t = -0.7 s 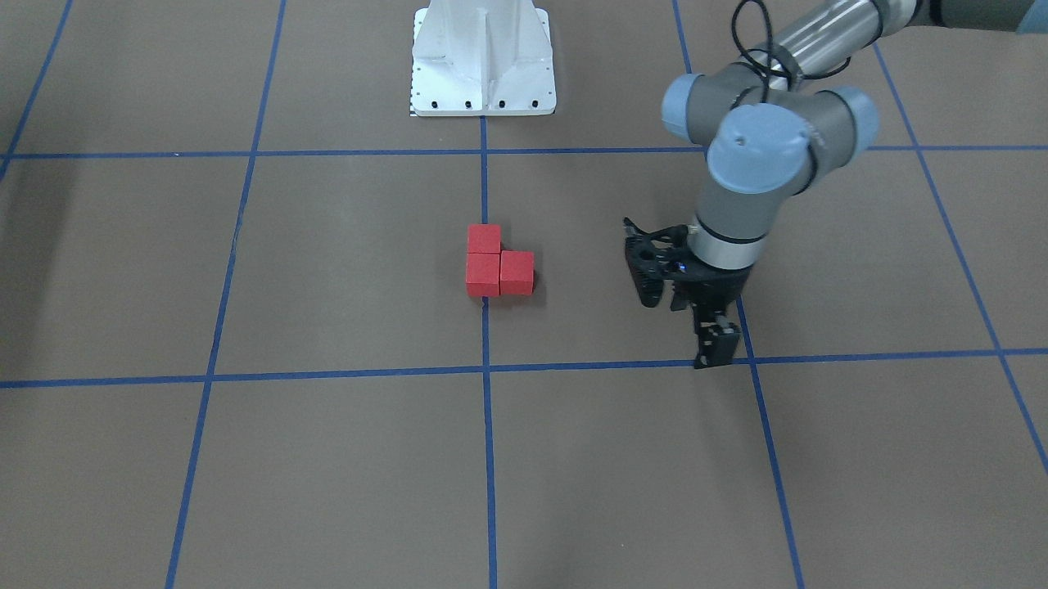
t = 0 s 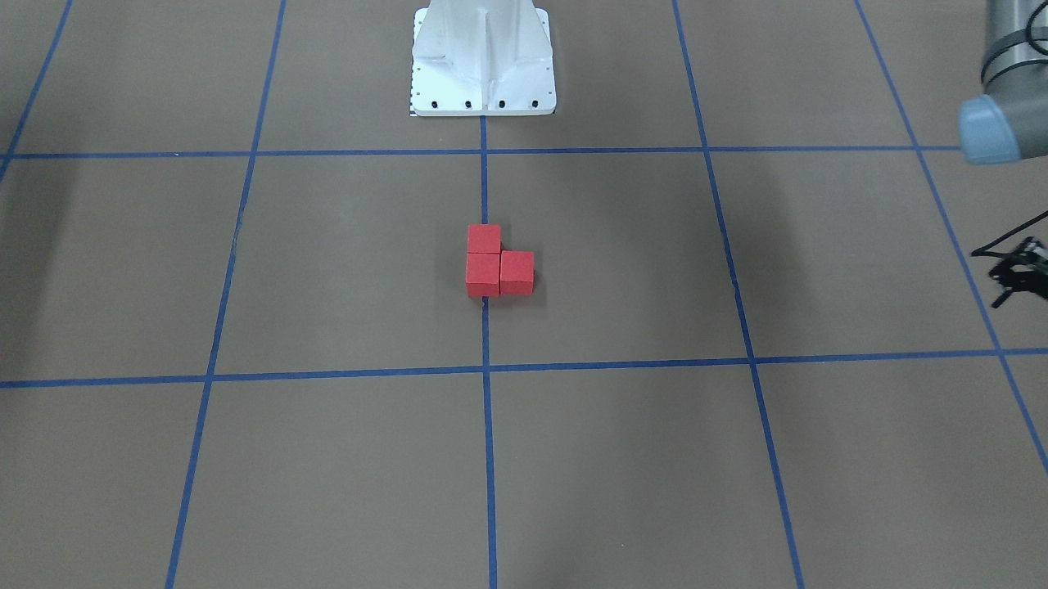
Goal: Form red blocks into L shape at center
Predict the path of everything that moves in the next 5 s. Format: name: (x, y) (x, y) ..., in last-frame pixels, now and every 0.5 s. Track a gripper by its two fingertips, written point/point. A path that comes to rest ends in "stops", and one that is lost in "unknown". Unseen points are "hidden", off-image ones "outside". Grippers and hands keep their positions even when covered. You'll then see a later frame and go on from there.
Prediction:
robot's left gripper: outside/(999, 306) outside outside outside outside stops

